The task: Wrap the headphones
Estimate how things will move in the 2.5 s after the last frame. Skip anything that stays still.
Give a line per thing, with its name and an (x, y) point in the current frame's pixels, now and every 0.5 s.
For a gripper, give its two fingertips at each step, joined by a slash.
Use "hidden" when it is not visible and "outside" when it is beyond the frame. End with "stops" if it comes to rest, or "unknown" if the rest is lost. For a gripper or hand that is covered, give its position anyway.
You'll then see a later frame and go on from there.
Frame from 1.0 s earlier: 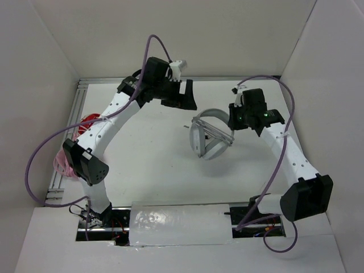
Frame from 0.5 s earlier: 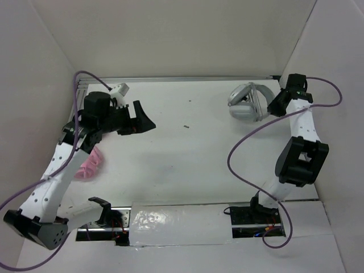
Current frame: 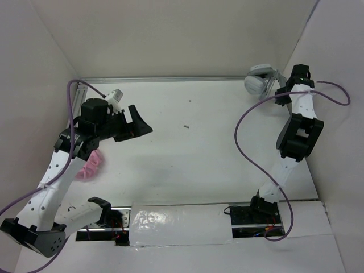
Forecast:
grey-white headphones with cable: (266, 83) (264, 90) (262, 98) stops
robot's left gripper: (135, 133)/(151, 129) (134, 132)/(150, 127) (133, 132)/(150, 127) (129, 136)/(146, 128) (118, 149)/(135, 139) (112, 154)/(130, 144)
robot's right gripper: (276, 100)/(277, 103) (272, 109)/(272, 111) (268, 103)/(272, 117) (264, 77)/(275, 93) (225, 113)/(244, 121) (216, 124)/(235, 125)

